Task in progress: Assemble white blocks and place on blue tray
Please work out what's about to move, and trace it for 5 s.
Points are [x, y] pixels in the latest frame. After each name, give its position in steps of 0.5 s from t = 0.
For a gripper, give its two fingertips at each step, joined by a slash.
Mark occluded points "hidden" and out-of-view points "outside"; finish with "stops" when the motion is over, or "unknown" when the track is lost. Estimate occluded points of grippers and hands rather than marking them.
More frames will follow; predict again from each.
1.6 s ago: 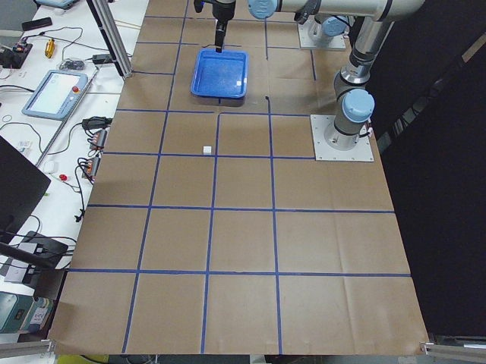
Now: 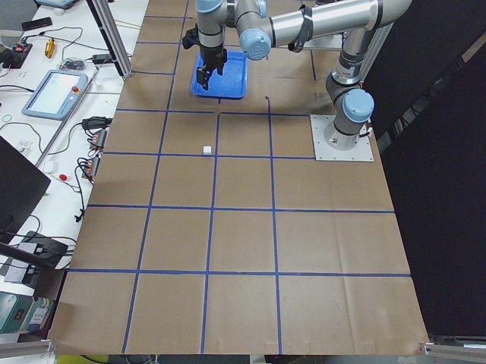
small white block: [207, 150] [207, 150] [207, 150] [207, 150] [207, 150] [207, 150] [206, 150] [205, 138] [206, 113] [206, 87] [212, 78]
robot's left gripper: [207, 88]/[220, 74] [199, 112]/[216, 101] [192, 133]/[212, 128] [193, 146]/[213, 145] [197, 151]/[217, 149] [201, 152]/[219, 150] [203, 152]/[216, 151] [199, 148]/[207, 147] [192, 117]/[200, 118] [201, 88]/[209, 89] [214, 75]/[221, 75]
robot's right gripper: outside outside outside [223, 12]/[208, 11] [225, 22]/[210, 20] [226, 24]/[212, 23] [225, 24]/[213, 23] [225, 24]/[214, 23] [224, 24]/[215, 23] [221, 22]/[216, 22] [218, 11]/[212, 10]

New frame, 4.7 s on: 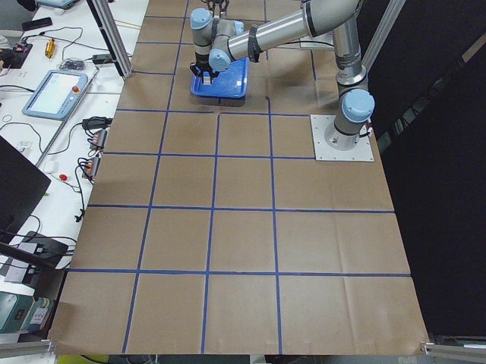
small white block: [207, 80] [215, 77] [221, 74] [223, 74] stops
small white block: hidden hidden hidden hidden [218, 4] hidden hidden hidden [224, 56] [225, 62] [225, 66]
robot's left gripper: [205, 82]/[212, 82] [217, 75]/[223, 74] [219, 78]/[226, 78] [221, 77]/[227, 77] [221, 76]/[229, 76] [214, 69]/[232, 69] [216, 63]/[235, 61] [219, 59]/[239, 54] [224, 56]/[240, 46] [224, 54]/[232, 40] [226, 54]/[230, 40]
robot's right gripper: [220, 20]/[215, 19] [217, 8]/[211, 7] [218, 0]/outside [220, 3]/[214, 2] [224, 9]/[217, 8] [229, 16]/[223, 16] [231, 26]/[225, 26] [231, 38]/[225, 38] [230, 52]/[223, 52] [228, 65]/[222, 64] [229, 68]/[223, 67]

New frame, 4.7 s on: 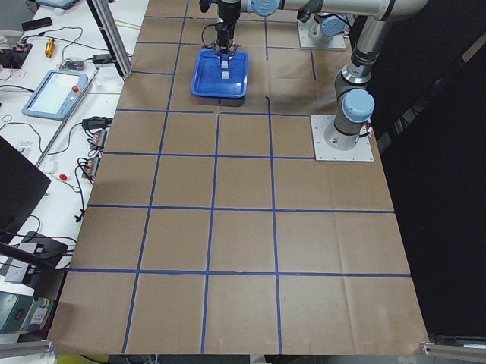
robot's right gripper: [229, 66]/[222, 65] [230, 68]/[223, 68] [231, 71]/[225, 71] [230, 71]/[224, 71] [230, 72]/[223, 72] [230, 73]/[224, 72] [231, 73]/[224, 73] [231, 73]/[224, 73] [232, 72]/[222, 72] [234, 69]/[218, 69] [227, 63]/[211, 61]

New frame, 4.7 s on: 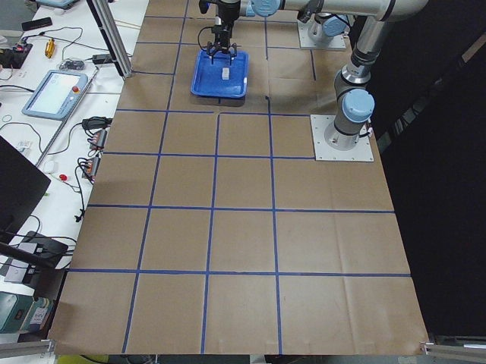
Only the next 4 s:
robot's right gripper: [232, 68]/[215, 67] [225, 60]/[210, 58] [223, 52]/[210, 48] [224, 44]/[215, 40] [225, 32]/[219, 26] [223, 13]/[220, 5] outside outside outside

